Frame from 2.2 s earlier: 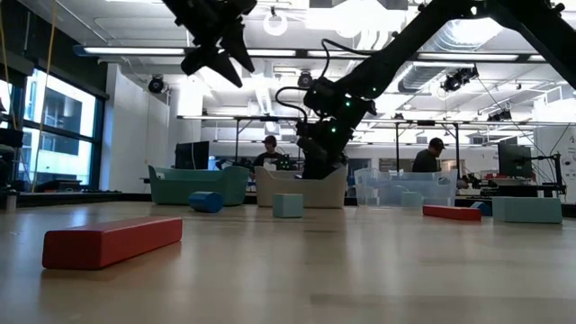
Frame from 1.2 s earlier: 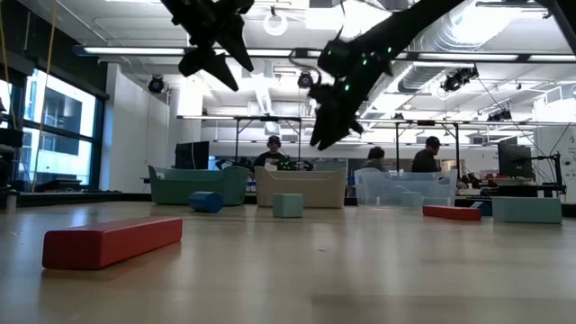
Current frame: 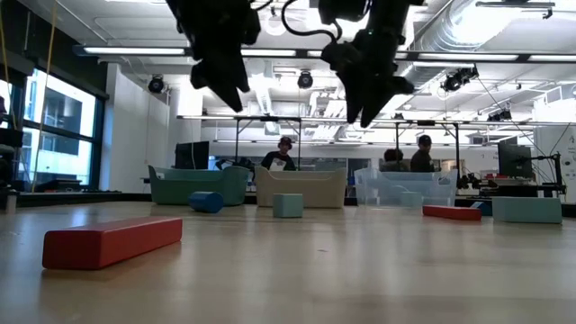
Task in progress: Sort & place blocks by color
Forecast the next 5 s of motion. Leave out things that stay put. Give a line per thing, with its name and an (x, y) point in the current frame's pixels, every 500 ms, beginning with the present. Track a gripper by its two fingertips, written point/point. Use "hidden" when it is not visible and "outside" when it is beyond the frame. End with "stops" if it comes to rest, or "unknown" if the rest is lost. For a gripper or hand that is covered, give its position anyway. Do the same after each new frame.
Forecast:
light teal cube: (288, 205) (288, 205) (288, 205) (288, 205) (288, 205) (288, 205) (289, 205) (289, 205) (302, 171) (299, 101) (293, 84)
robot's left gripper: (243, 106)/(248, 95) (268, 140)/(274, 131) (275, 165)/(285, 160) (277, 186)/(289, 184) (279, 204)/(291, 204) (280, 212)/(290, 214) (287, 212)/(288, 213) (288, 210)/(288, 210) (303, 173)/(303, 173) (297, 104)/(297, 103) (272, 86)/(272, 85)
robot's right gripper: (351, 124)/(363, 127) (368, 114)/(378, 116) (369, 108)/(379, 111) (369, 108)/(378, 111) (368, 108)/(378, 111) (368, 108)/(377, 111) (368, 108)/(377, 110) (368, 108)/(377, 111) (362, 102)/(371, 108) (329, 76)/(337, 87) (294, 44)/(300, 58)

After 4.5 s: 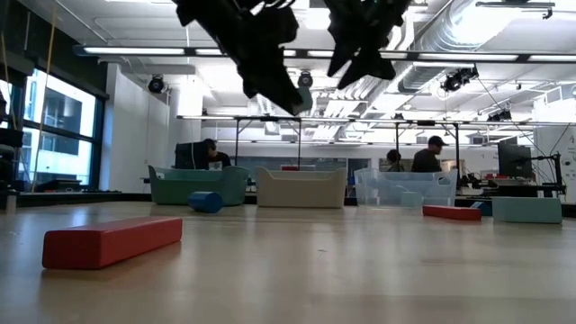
light teal cube: (299, 101) (293, 84) (288, 67) (283, 50) (290, 42) (291, 41) (291, 42) (306, 62) (339, 94) (370, 121) (378, 165)
robot's left gripper: (297, 104)/(297, 103) (272, 86)/(272, 85) (273, 67)/(273, 66) (283, 54)/(284, 53) (290, 43)/(290, 43) (291, 41)/(291, 41) (290, 45)/(291, 42) (286, 54)/(289, 46) (279, 62)/(284, 56) (274, 67)/(280, 62) (272, 68)/(279, 64)
robot's right gripper: (329, 76)/(337, 87) (294, 44)/(300, 58) (286, 26)/(288, 41) (288, 27)/(289, 43) (289, 30)/(291, 46) (289, 33)/(291, 43) (289, 34)/(290, 42) (300, 56)/(303, 62) (340, 96)/(345, 96) (367, 126)/(374, 126) (376, 164)/(383, 165)

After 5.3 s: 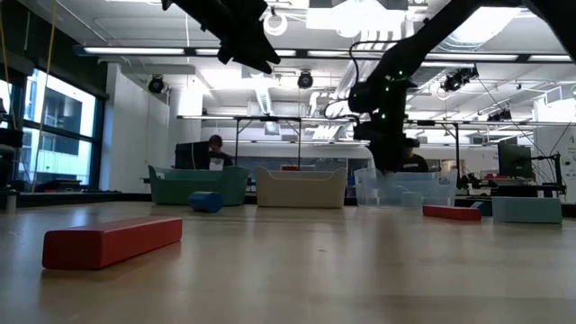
light teal cube: (383, 178) (391, 193) (392, 196) stops
robot's left gripper: (272, 68)/(279, 64) (272, 68)/(279, 64) (272, 68)/(279, 64) (272, 69)/(279, 64) (268, 71)/(276, 67) (268, 71)/(275, 68) (266, 73)/(273, 70) (263, 78)/(269, 76) stops
robot's right gripper: (381, 180)/(387, 180) (387, 199)/(393, 198) (386, 200)/(396, 199) (382, 179)/(392, 179) (382, 146)/(392, 147) (419, 124)/(436, 125) (448, 106)/(475, 110) (493, 99)/(534, 101) (544, 134)/outside outside (565, 166)/outside

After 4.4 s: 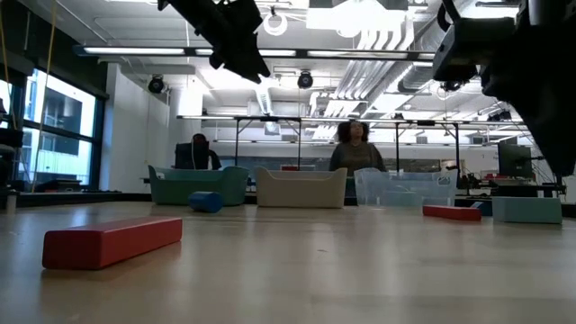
flat red block: hidden hidden hidden hidden hidden hidden hidden hidden hidden (509, 157) (408, 114)
robot's right gripper: (565, 170)/outside outside outside outside outside outside outside outside outside (533, 180)/(567, 186) (391, 105)/(406, 114)

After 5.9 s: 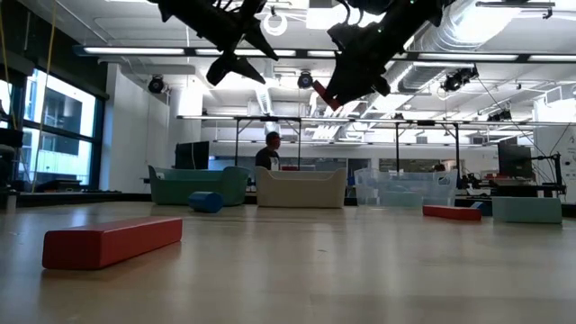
flat red block: (327, 95) (311, 66) (308, 72) (297, 74) (284, 72) (278, 66) (275, 66) (273, 70) (258, 84) (232, 112) (226, 153)
robot's left gripper: (268, 76)/(277, 62) (273, 68)/(281, 54) (273, 68)/(282, 54) (271, 70)/(280, 56) (271, 72)/(281, 58) (271, 72)/(280, 59) (274, 68)/(277, 63) (275, 65)/(275, 65) (271, 71)/(271, 71) (236, 105)/(236, 105) (233, 151)/(233, 151)
robot's right gripper: (324, 100)/(329, 105) (310, 72)/(315, 75) (310, 69)/(314, 71) (300, 90)/(303, 90) (286, 81)/(289, 82) (277, 72)/(281, 73) (276, 70)/(279, 72) (276, 70)/(280, 72) (279, 73)/(286, 74) (291, 79)/(298, 76) (292, 80)/(299, 77)

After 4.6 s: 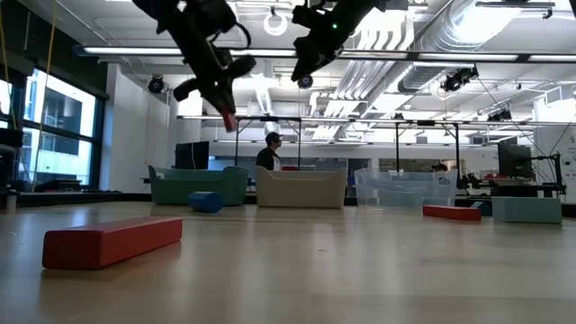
flat red block: (229, 118) (225, 162) hidden hidden hidden hidden hidden hidden hidden hidden hidden
robot's left gripper: (233, 115)/(233, 115) (233, 157)/(233, 157) (233, 172)/(233, 172) (234, 173)/(235, 173) (234, 173)/(239, 172) (242, 148)/(249, 146) (261, 81)/(266, 76) (243, 40)/(245, 33) stops
robot's right gripper: (292, 80)/(299, 77) (292, 80)/(299, 77) (292, 80)/(299, 77) (292, 80)/(299, 77) (292, 80)/(299, 78) (304, 67)/(311, 66) (319, 55)/(329, 64) (339, 71)/(353, 83) (413, 95)/(427, 105) (488, 88)/(500, 94) (574, 89)/(568, 90)

